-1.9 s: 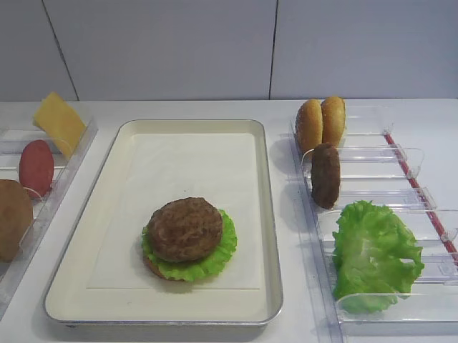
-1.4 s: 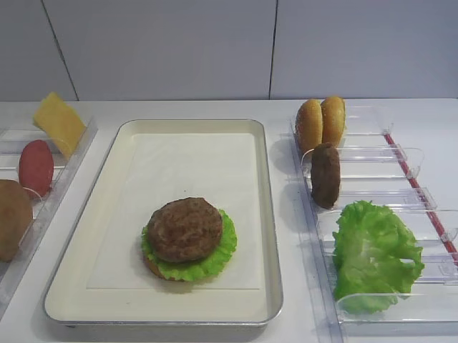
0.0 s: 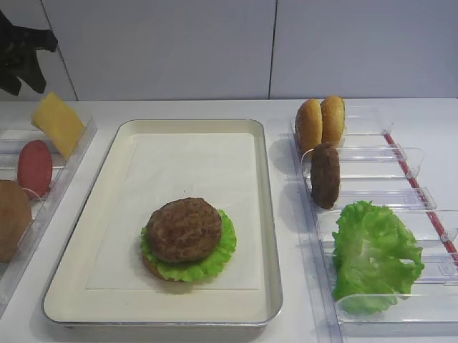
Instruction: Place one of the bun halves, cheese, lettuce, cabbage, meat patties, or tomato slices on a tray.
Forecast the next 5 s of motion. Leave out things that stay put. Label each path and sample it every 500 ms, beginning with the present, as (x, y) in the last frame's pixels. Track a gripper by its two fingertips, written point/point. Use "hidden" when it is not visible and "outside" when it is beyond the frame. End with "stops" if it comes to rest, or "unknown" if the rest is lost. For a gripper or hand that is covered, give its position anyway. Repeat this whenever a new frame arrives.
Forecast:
yellow cheese slice: (59, 125) (59, 125) (59, 125) (59, 125) (57, 114) (54, 88) (51, 70) (97, 119) (171, 168) (194, 200) (193, 217)
robot's left gripper: (24, 92)/(43, 90) (39, 105)/(56, 104) (45, 104)/(61, 103) (45, 108)/(60, 106) (51, 120)/(58, 119) (56, 101)/(56, 101) (38, 60)/(38, 60) (78, 113)/(78, 113) (161, 172)/(161, 172) (191, 198)/(191, 198) (171, 217)/(172, 217)

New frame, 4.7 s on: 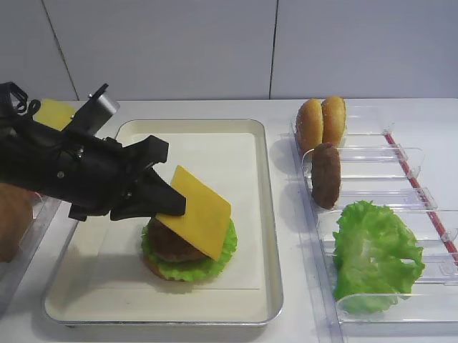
yellow cheese slice: (195, 212) (192, 221) (191, 224) stops
robot's left gripper: (181, 209)/(182, 209) (172, 222)/(172, 222) (169, 227)/(174, 225) (165, 229)/(175, 225) (158, 223)/(169, 219) (121, 210)/(133, 209) (41, 161)/(55, 164) outside/(10, 111) outside outside outside

